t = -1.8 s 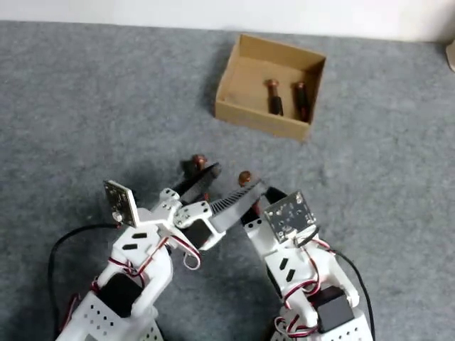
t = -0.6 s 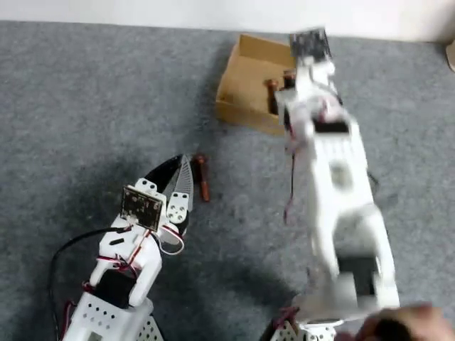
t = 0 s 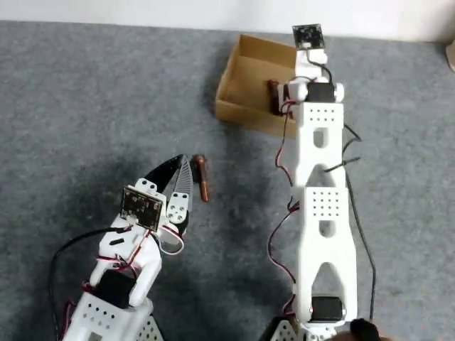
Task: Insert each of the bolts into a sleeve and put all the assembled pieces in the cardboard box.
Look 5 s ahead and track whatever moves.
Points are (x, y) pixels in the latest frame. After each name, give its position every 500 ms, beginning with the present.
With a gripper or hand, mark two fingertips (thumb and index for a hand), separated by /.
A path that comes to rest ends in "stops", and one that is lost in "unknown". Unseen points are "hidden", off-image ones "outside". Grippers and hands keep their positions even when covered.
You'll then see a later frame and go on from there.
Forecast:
copper bolt: (202, 178) (202, 178) (202, 178) (202, 178) hidden hidden hidden hidden hidden (181, 198) (176, 206)
left gripper: (181, 156)/(186, 156) (167, 153)/(172, 153) (153, 151)/(158, 151) (139, 148)/(144, 149) (139, 148)/(143, 149) (139, 148)/(143, 149) (139, 148)/(143, 148) (140, 148)/(144, 148) (140, 148)/(144, 148) (119, 143)/(123, 143) (101, 139)/(105, 139)
right gripper: (287, 102)/(300, 99) (256, 125)/(269, 121) (226, 148)/(237, 143) (196, 171)/(206, 165) (194, 178)/(207, 170) (192, 185)/(209, 175) (192, 180)/(208, 173) (198, 178)/(208, 174) (197, 180)/(207, 176) (175, 198)/(185, 191) (168, 203)/(182, 194)

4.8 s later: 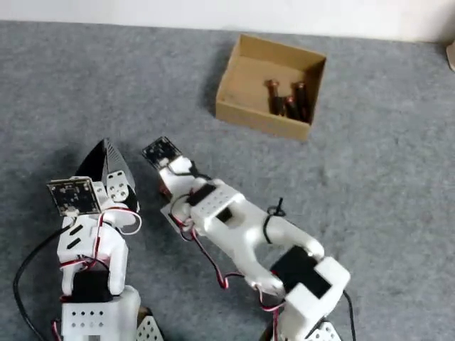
black sleeve: (190, 171) (190, 171) hidden hidden hidden hidden hidden (256, 187) (261, 190) stops
left gripper: (105, 139)/(108, 139) (97, 139)/(100, 139) (96, 139)/(100, 139) (95, 139)/(99, 139) (109, 139)/(112, 139) (117, 141)/(120, 141) (130, 145)/(134, 146) (146, 157)/(154, 157) (159, 182)/(171, 180) (163, 196)/(178, 191) (164, 201)/(182, 194)
right gripper: (170, 204)/(181, 196) (165, 202)/(183, 190) (173, 190)/(191, 178) (181, 177)/(198, 166) (183, 174)/(197, 167) (188, 170)/(199, 165) (224, 182)/(236, 176) (251, 191)/(263, 186) (255, 193)/(267, 188) stops

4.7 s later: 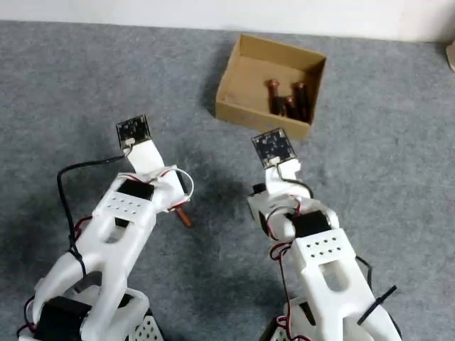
copper bolt: (176, 206) (176, 206) (176, 206) (176, 206) (176, 188) (186, 155) (209, 142) (231, 160) (237, 165) stops
black sleeve: (259, 190) (259, 190) (259, 190) (259, 190) (261, 191) (259, 193) (249, 194) (247, 194) (245, 199) (241, 205) hidden
left gripper: (164, 199)/(179, 192) (165, 203)/(183, 195) (167, 206)/(183, 198) (169, 206)/(181, 201) (171, 191)/(180, 190) (182, 164)/(192, 164) (209, 149)/(221, 148) (229, 165)/(242, 165) (234, 169)/(245, 170) stops
right gripper: (254, 193)/(266, 188) (254, 193)/(266, 188) (254, 193)/(266, 188) (254, 193)/(266, 188) (254, 194)/(267, 189) (251, 196)/(265, 189) (241, 196)/(255, 188) (240, 197)/(253, 189) (237, 201)/(250, 194) (234, 207)/(247, 199) (225, 216)/(237, 207)

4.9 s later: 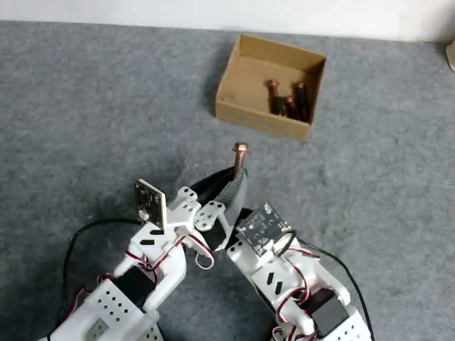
copper bolt: (239, 167) (236, 168) (235, 168) (231, 163) (226, 156) (235, 162) (237, 166) (238, 171) (240, 180) (244, 183) (245, 190)
black sleeve: hidden hidden (248, 199) (244, 201) (239, 204) (237, 205) hidden hidden hidden hidden (250, 203)
left gripper: (235, 168)/(245, 170) (232, 168)/(242, 170) (232, 171)/(242, 173) (227, 166)/(238, 167) (222, 159)/(233, 161) (230, 164)/(241, 166) (233, 169)/(244, 171) (235, 176)/(248, 176) (238, 183)/(253, 183) (238, 184)/(254, 187) (227, 176)/(254, 183)
right gripper: (225, 217)/(237, 207) (227, 215)/(240, 206) (239, 203)/(252, 196) (236, 204)/(249, 196) (231, 206)/(244, 198) (231, 207)/(244, 199) (233, 207)/(247, 199) (239, 204)/(252, 197) (246, 200)/(260, 193) (242, 203)/(256, 196) (242, 203)/(256, 196)

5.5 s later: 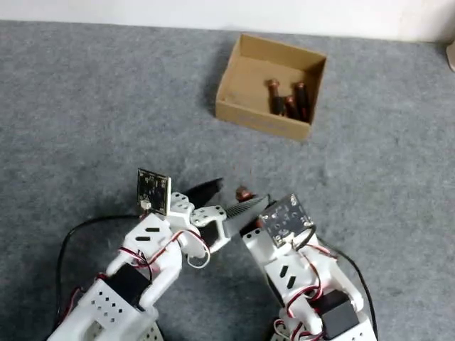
copper bolt: (251, 205) (249, 202) (251, 200) (273, 144) (295, 88) (294, 82) (292, 98) (293, 103) stops
black sleeve: (250, 204) (248, 202) (250, 198) hidden hidden hidden (289, 96) stops
left gripper: (223, 178)/(268, 196) (210, 181)/(259, 203) (170, 153)/(175, 156) (170, 155)/(174, 157) (169, 157)/(174, 159) (169, 158)/(173, 159) (170, 158)/(174, 159) (163, 153)/(167, 155) (155, 155)/(159, 156) (147, 184)/(151, 185) (139, 213)/(144, 214)
right gripper: (242, 203)/(256, 196) (237, 200)/(252, 191) (239, 197)/(254, 189) (264, 146)/(277, 141) (289, 95)/(301, 92) (290, 91)/(302, 88) (287, 96)/(307, 91) (298, 69)/(315, 63) (309, 55)/(320, 49) (309, 126)/(318, 121) (309, 197)/(316, 193)
hand on the right: outside outside outside outside (346, 334)/(359, 303) (346, 329)/(346, 303) outside outside outside outside outside

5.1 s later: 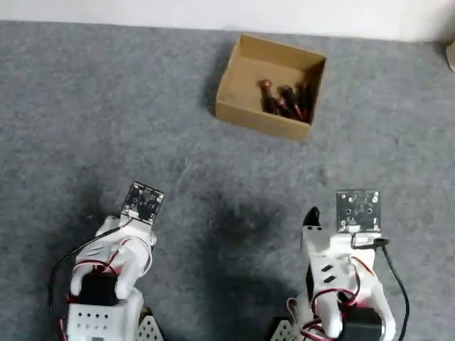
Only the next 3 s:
left gripper: (138, 219)/(142, 220) (136, 230)/(141, 232) stops
right gripper: (309, 211)/(316, 207) (302, 224)/(307, 221) (299, 235)/(304, 233) stops

